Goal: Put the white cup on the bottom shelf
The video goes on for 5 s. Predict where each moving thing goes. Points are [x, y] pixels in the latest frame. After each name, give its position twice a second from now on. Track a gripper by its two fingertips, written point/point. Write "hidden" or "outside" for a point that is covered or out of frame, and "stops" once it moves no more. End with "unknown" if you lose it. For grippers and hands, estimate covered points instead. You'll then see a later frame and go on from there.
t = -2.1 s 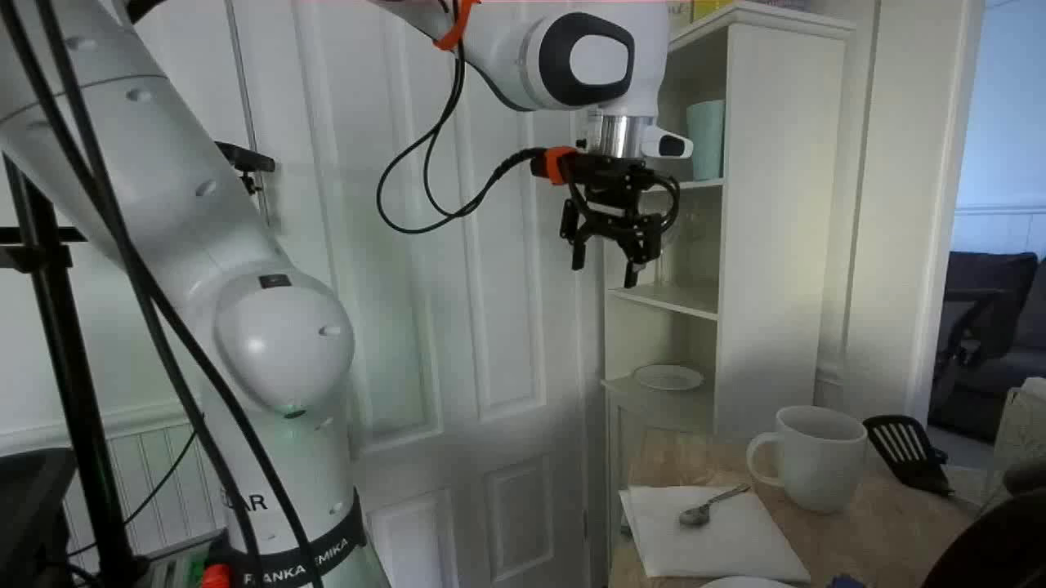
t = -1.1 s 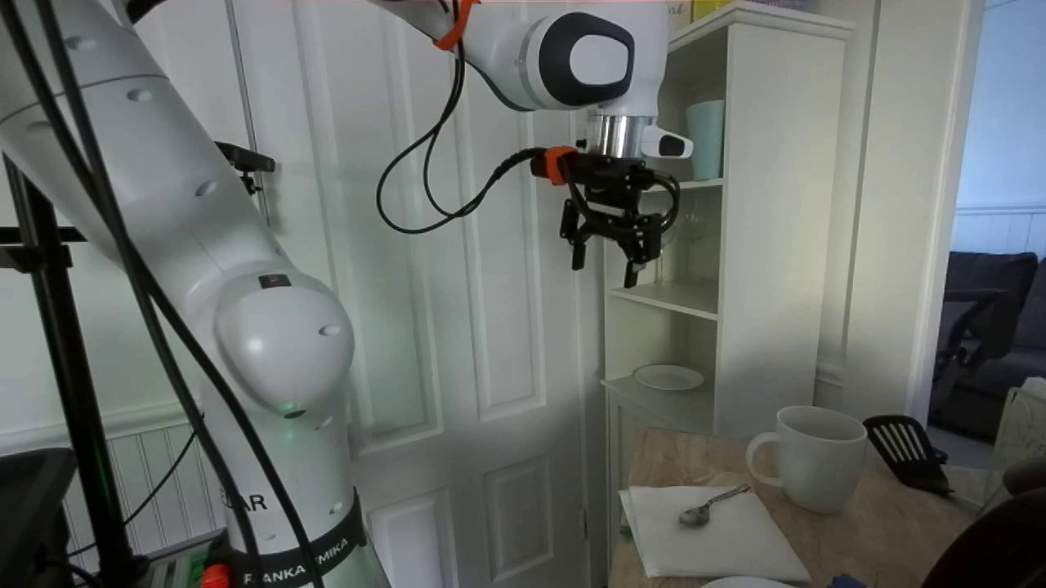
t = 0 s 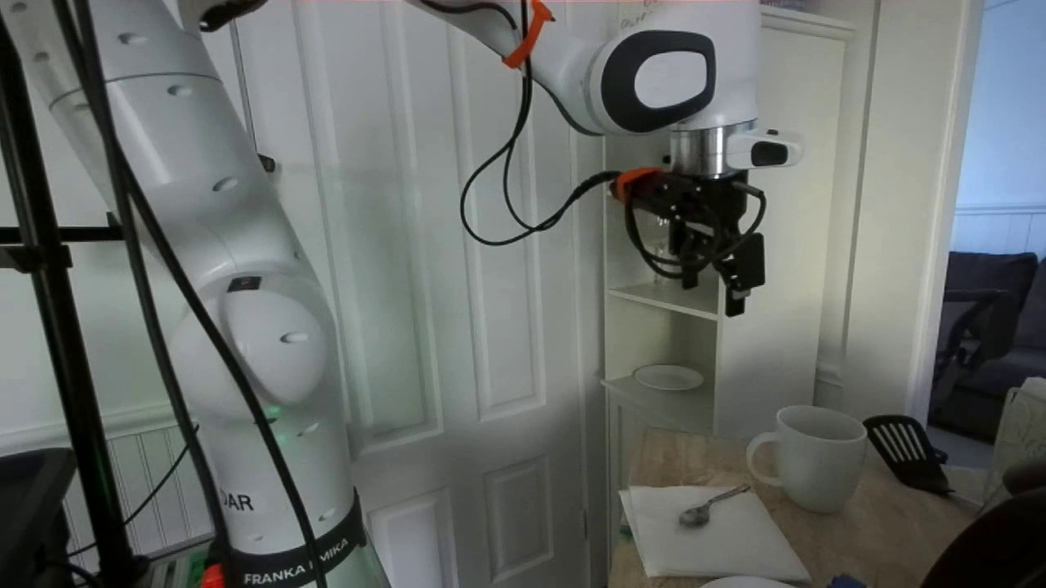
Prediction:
white cup: [816, 457] [816, 457] [816, 457] [816, 457] [816, 457] [816, 457] [816, 457] [814, 457] [796, 445] [744, 413] [668, 376]
gripper: [732, 313]/[691, 289] [795, 345]/[761, 315] [828, 375]/[788, 343] [854, 411]/[807, 375] [867, 432]/[818, 394] [869, 442]/[820, 403] [860, 453]/[826, 425] [851, 459]/[834, 444] [843, 457]/[838, 452] [776, 417]/[772, 413] [678, 369]/[676, 366]

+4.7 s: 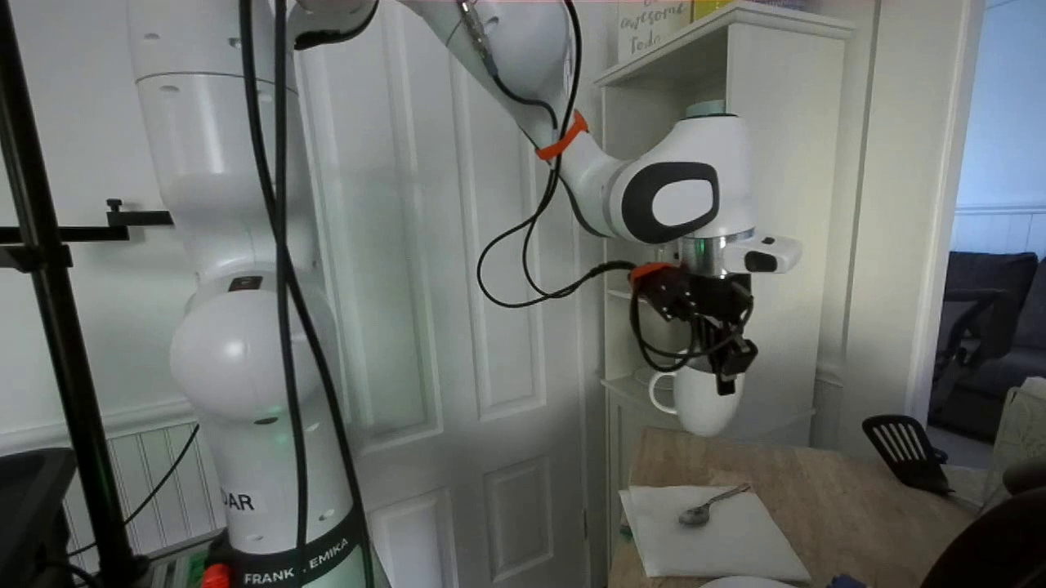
white cup: [703, 392] [637, 363] [624, 359] [616, 356] [610, 354] [613, 351] [644, 358] [668, 368] [677, 378] [686, 385] [694, 387]
gripper: [729, 393]/[725, 390] [646, 359]/[645, 356] [631, 345]/[632, 342] [608, 350]/[609, 348] [610, 350]/[611, 348] [608, 351]/[610, 349] [643, 350]/[645, 348] [656, 369]/[658, 367] [668, 380]/[670, 377] [676, 386]/[679, 384] [683, 386]/[685, 384]

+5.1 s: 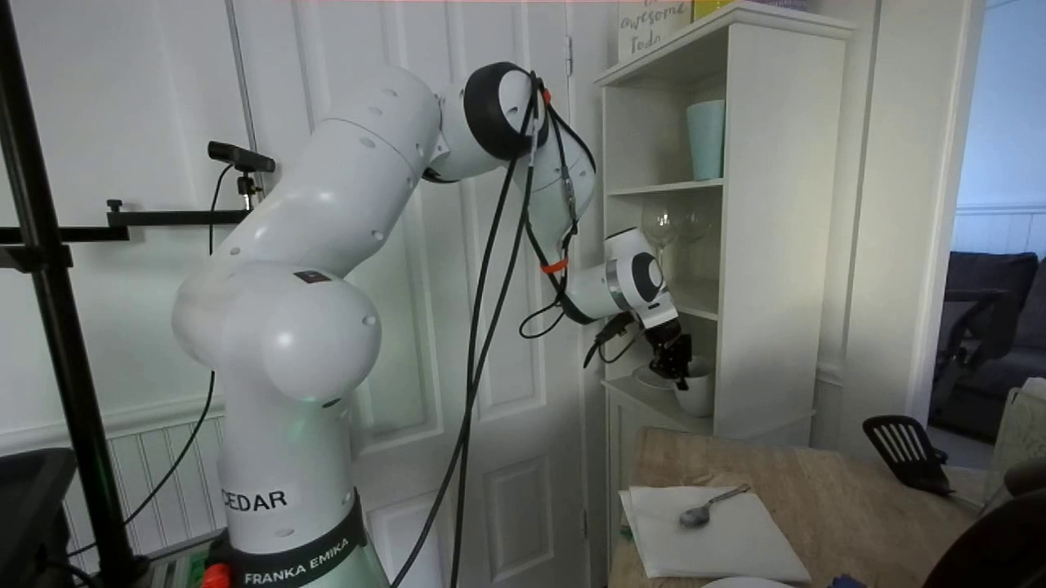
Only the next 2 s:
gripper: [683, 386]/[686, 382] [686, 379]/[693, 368] [680, 375]/[690, 362] [677, 372]/[686, 354] [668, 378]/[667, 354]

